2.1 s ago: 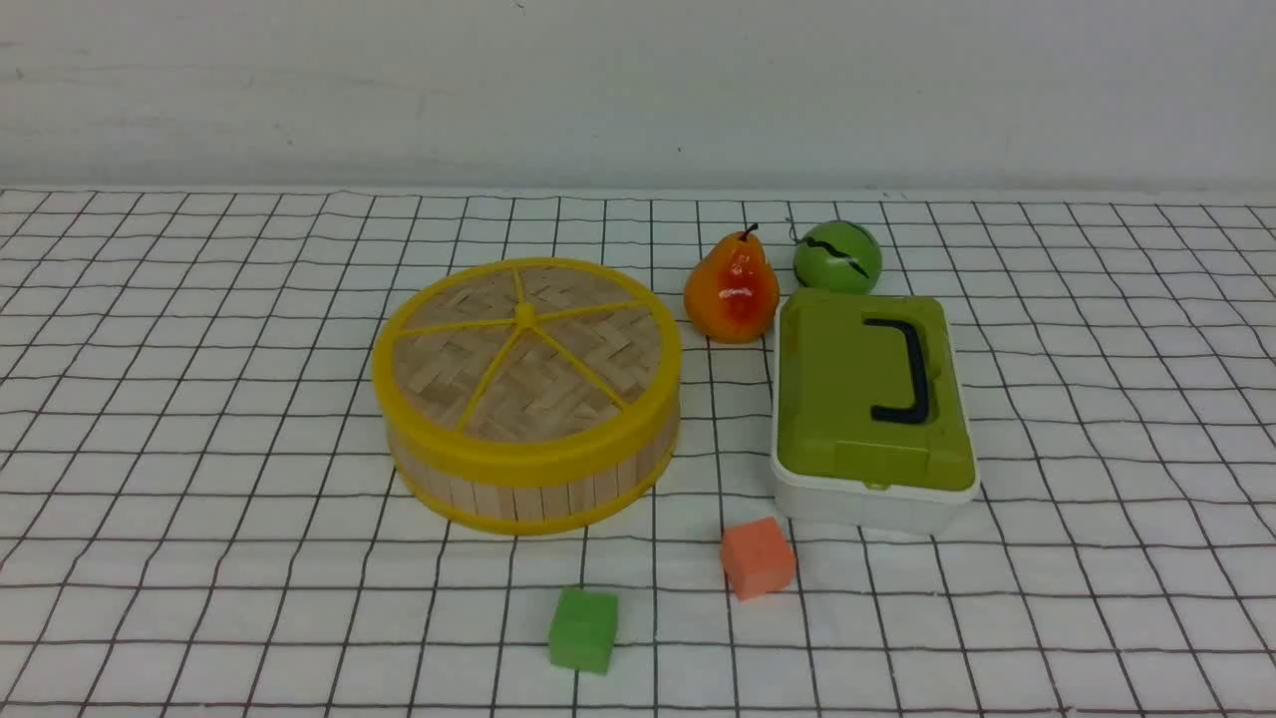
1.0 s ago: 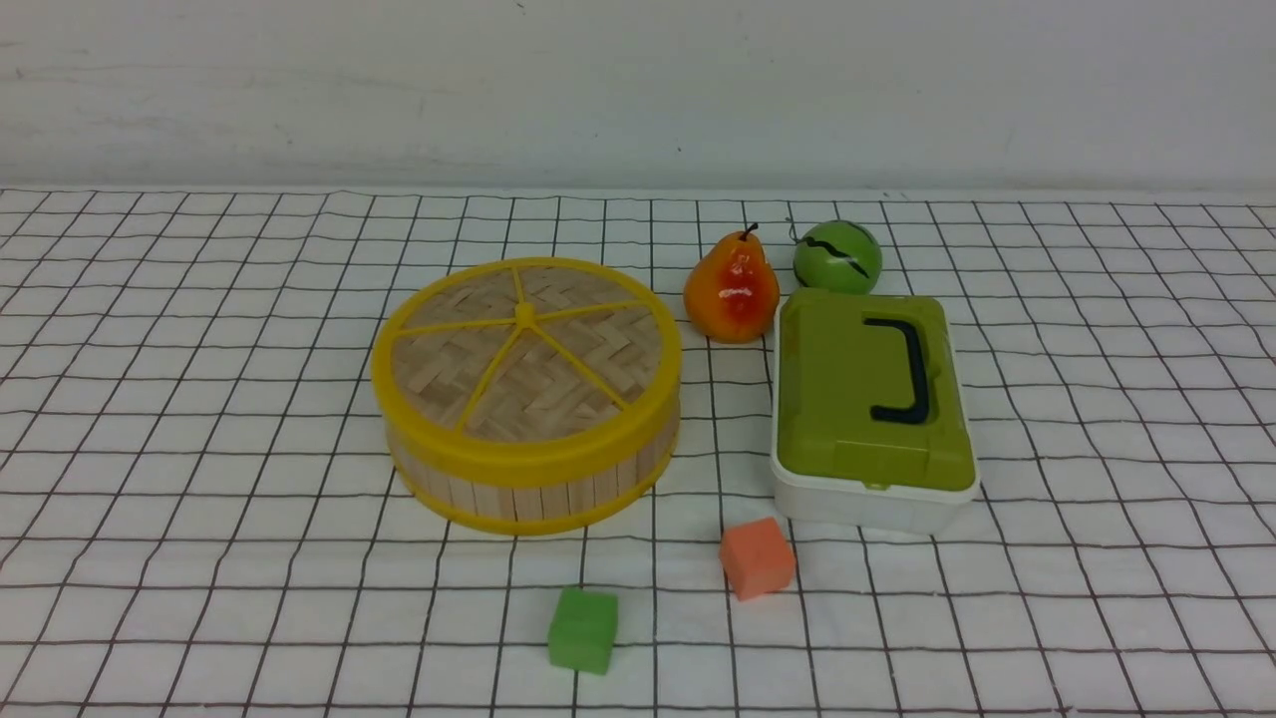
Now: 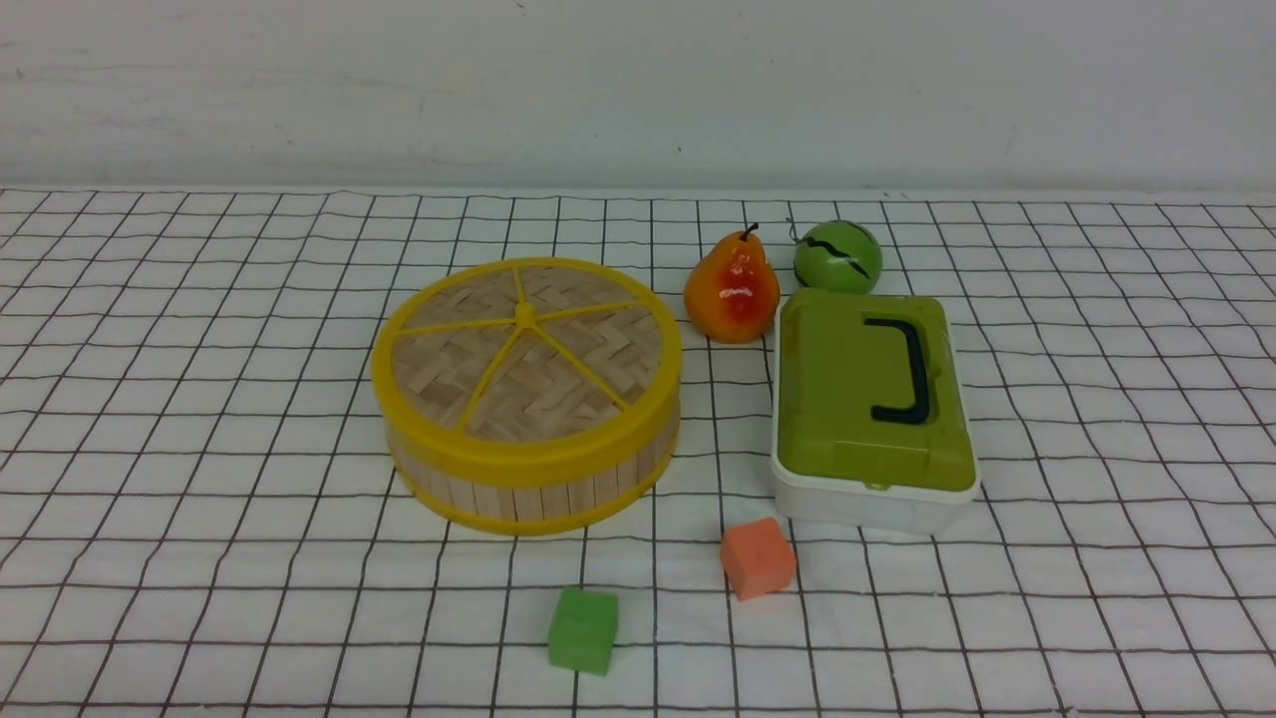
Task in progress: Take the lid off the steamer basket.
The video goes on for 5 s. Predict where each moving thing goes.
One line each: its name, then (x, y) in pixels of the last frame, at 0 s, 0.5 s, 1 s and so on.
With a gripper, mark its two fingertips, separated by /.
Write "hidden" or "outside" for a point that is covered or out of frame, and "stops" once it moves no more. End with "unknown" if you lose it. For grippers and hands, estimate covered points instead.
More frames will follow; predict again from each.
yellow-rimmed woven steamer lid: (526, 367) (526, 367) (526, 367) (526, 367) (526, 367) (526, 367) (520, 354) (510, 331) (80, 160) (130, 430) (185, 453)
robot's left gripper: outside outside outside (476, 332)/(476, 332) (521, 229)/(522, 229) (498, 287)/(549, 291) (515, 318)/(544, 320) (505, 277)/(523, 279) (41, 68)/(70, 68) (141, 398)/(161, 393) (143, 309)/(167, 299)

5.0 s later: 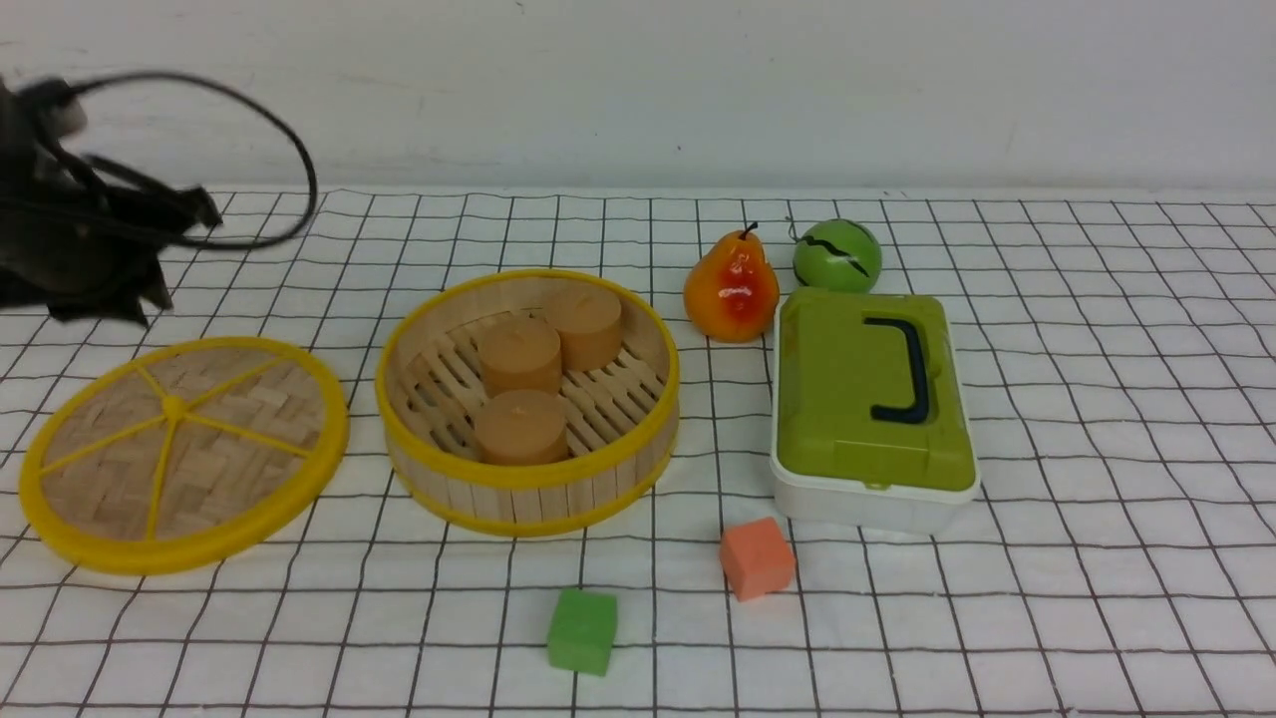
robot's left gripper: (143, 309)/(167, 299) (87, 228)/(87, 228) (116, 548)/(116, 548) (69, 620)/(69, 620) (16, 687)/(16, 687) outside outside stops

